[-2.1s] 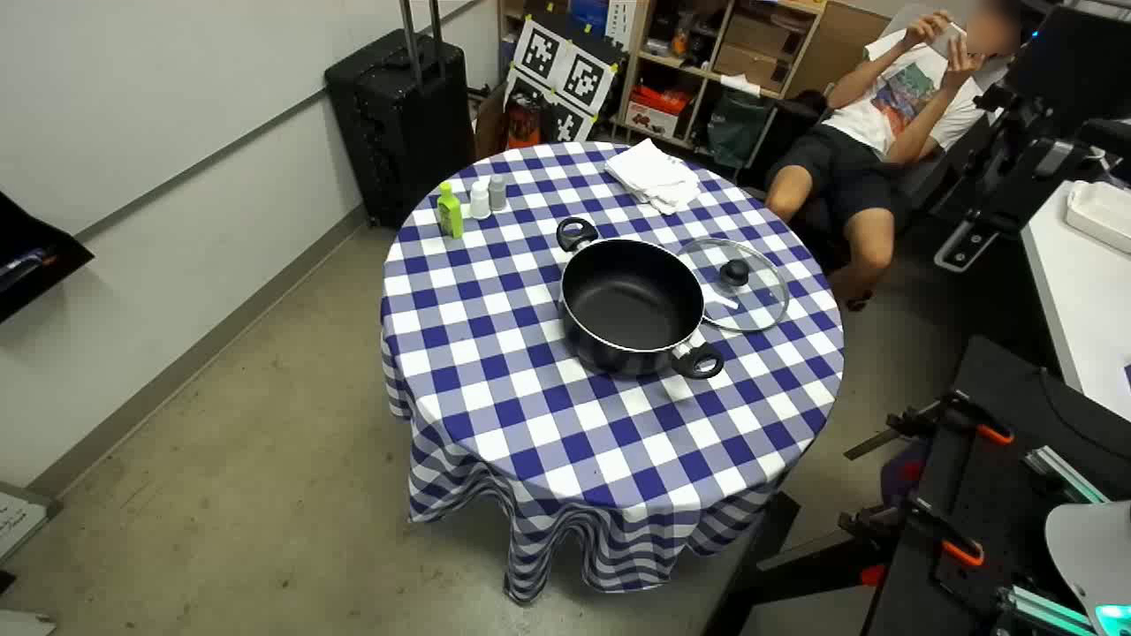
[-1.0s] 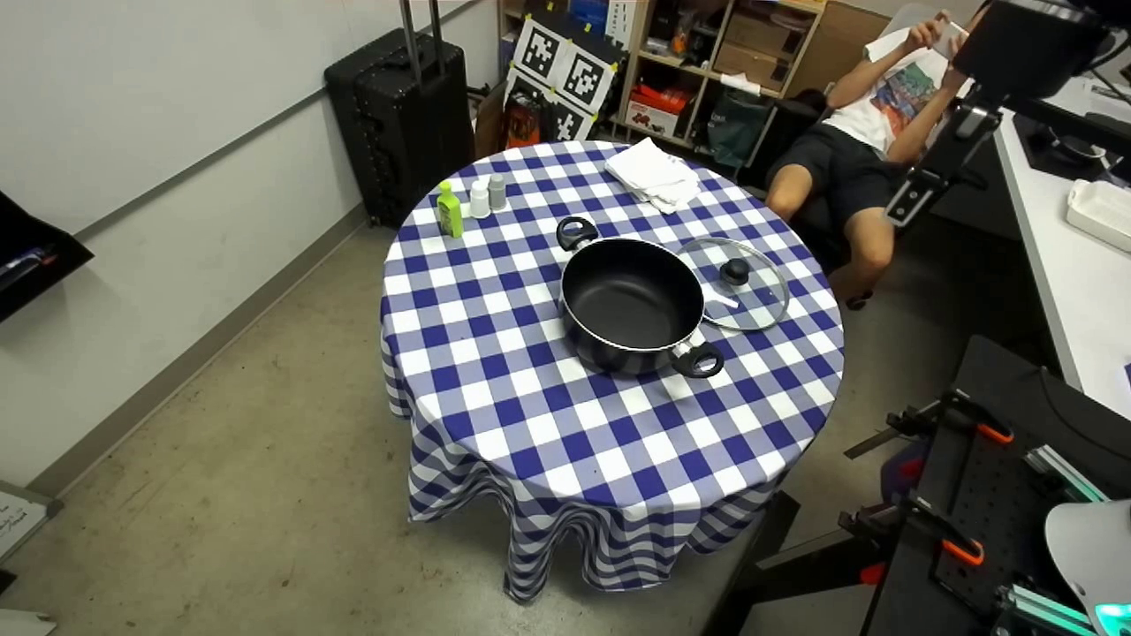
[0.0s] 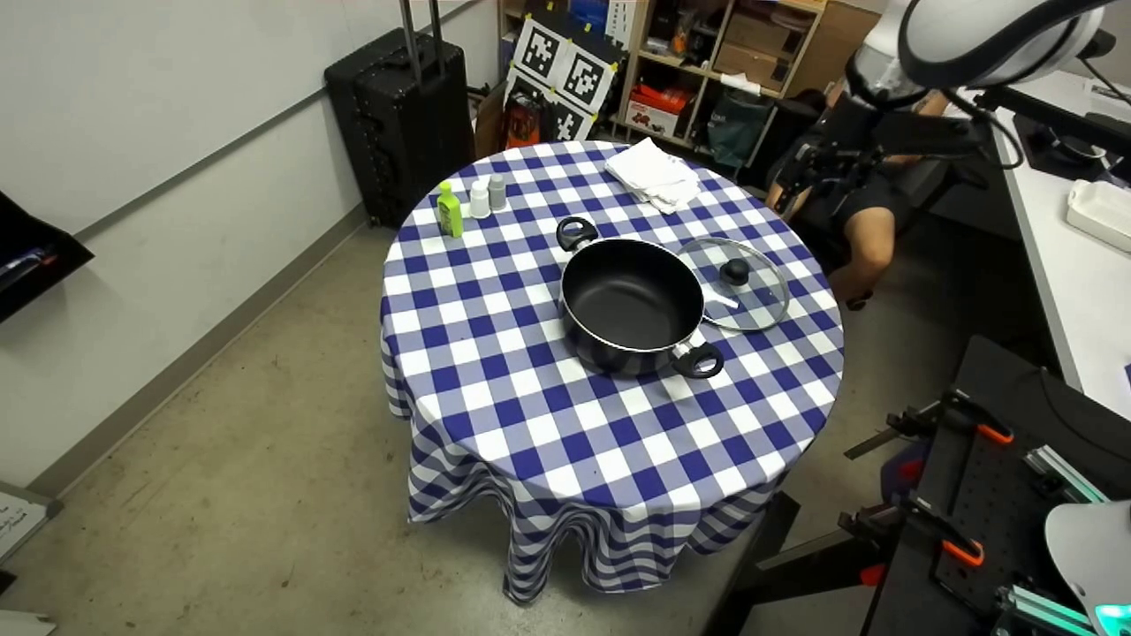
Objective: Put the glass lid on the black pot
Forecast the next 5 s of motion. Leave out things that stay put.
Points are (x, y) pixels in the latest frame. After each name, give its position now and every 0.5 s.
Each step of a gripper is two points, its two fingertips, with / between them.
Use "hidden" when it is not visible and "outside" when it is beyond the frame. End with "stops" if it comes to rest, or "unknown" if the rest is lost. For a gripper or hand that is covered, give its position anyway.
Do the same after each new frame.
glass lid with black knob: (730, 284) (730, 284) (730, 284) (730, 284) (730, 284) (730, 284) (730, 284) (729, 284) (728, 284) (741, 288) (782, 258)
gripper: (825, 212)/(780, 215) (789, 244)/(746, 245) (768, 247)/(727, 248) (761, 257)/(720, 260) (758, 266)/(717, 269) (761, 275)/(719, 277) (759, 267)/(718, 268) (746, 270)/(720, 271) (744, 271)/(722, 272) (756, 275)/(734, 274) (812, 248)/(786, 246)

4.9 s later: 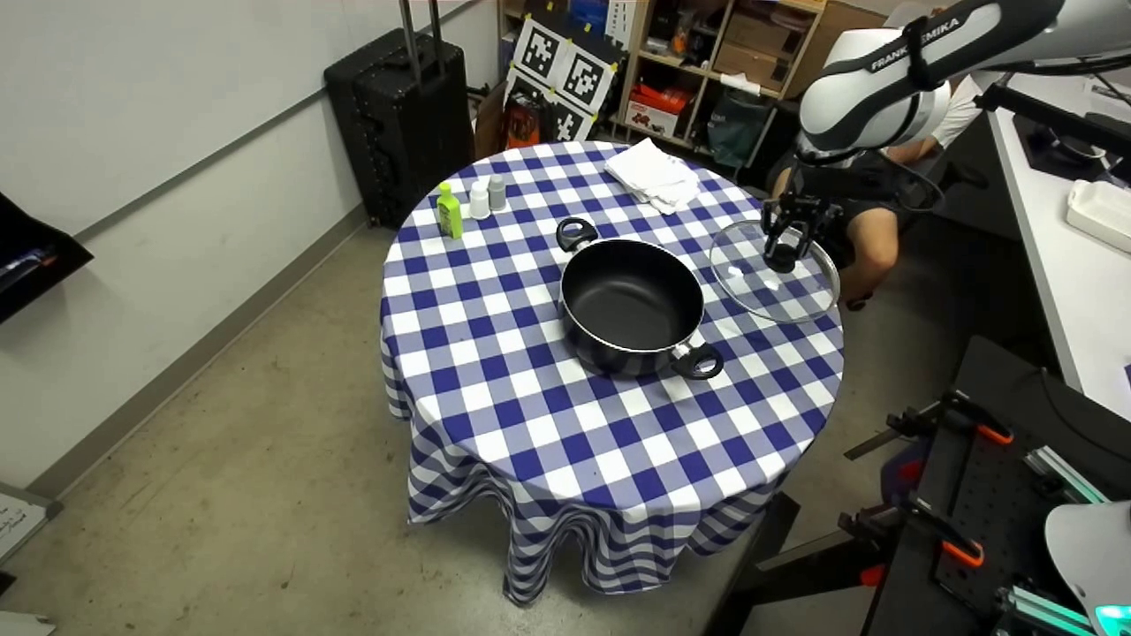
glass lid with black knob: (774, 270) (802, 224) (753, 183) (679, 198) (632, 243) (619, 280) (623, 291) (630, 290) stops
gripper: (796, 257)/(771, 255) (844, 209)/(815, 211) (789, 145)/(758, 148) (697, 166)/(671, 172) (653, 219)/(630, 227) (639, 255)/(615, 263) (642, 268)/(619, 277) (654, 260)/(631, 268) stops

